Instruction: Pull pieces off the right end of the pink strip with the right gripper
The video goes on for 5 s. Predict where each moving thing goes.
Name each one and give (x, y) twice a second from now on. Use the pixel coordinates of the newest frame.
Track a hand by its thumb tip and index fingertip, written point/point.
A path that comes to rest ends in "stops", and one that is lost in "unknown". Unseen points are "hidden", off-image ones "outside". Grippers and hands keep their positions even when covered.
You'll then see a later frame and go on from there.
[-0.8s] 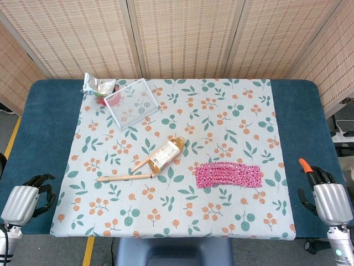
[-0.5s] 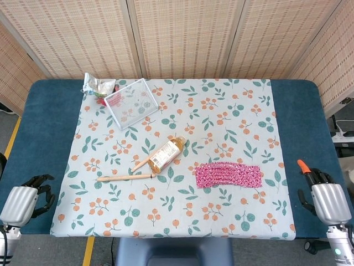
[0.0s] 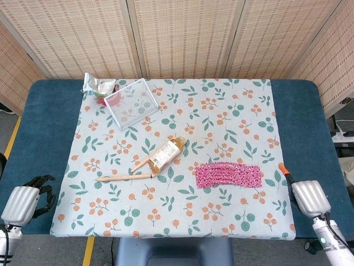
pink patterned card: (253, 176) (253, 176) (253, 176) (253, 177) (254, 178) (254, 178) (253, 178) (257, 174) (263, 170) (268, 168) (268, 168)
right robot hand: (291, 197)/(280, 164) (277, 192)/(263, 170) (273, 191)/(260, 171) (270, 189)/(258, 173) (270, 189)/(258, 172) (271, 188)/(259, 171) (268, 191)/(255, 175) (273, 188)/(262, 171) (281, 183)/(272, 165) (284, 179)/(276, 162) (275, 186)/(263, 171)

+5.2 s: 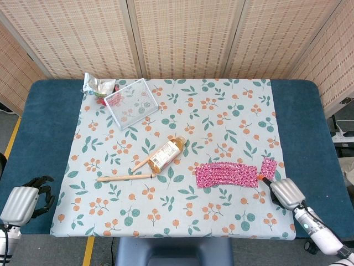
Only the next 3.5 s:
pink patterned card: (250, 177) (250, 177) (250, 177) (251, 179) (257, 185) (269, 194) (278, 212) (278, 212)
right robot hand: (271, 191)/(258, 176) (270, 191)/(258, 176) (269, 192)/(256, 177) (269, 195)/(256, 180) (275, 200)/(262, 183) (285, 204)/(273, 190) (288, 207)/(282, 202) (280, 197)/(275, 161)

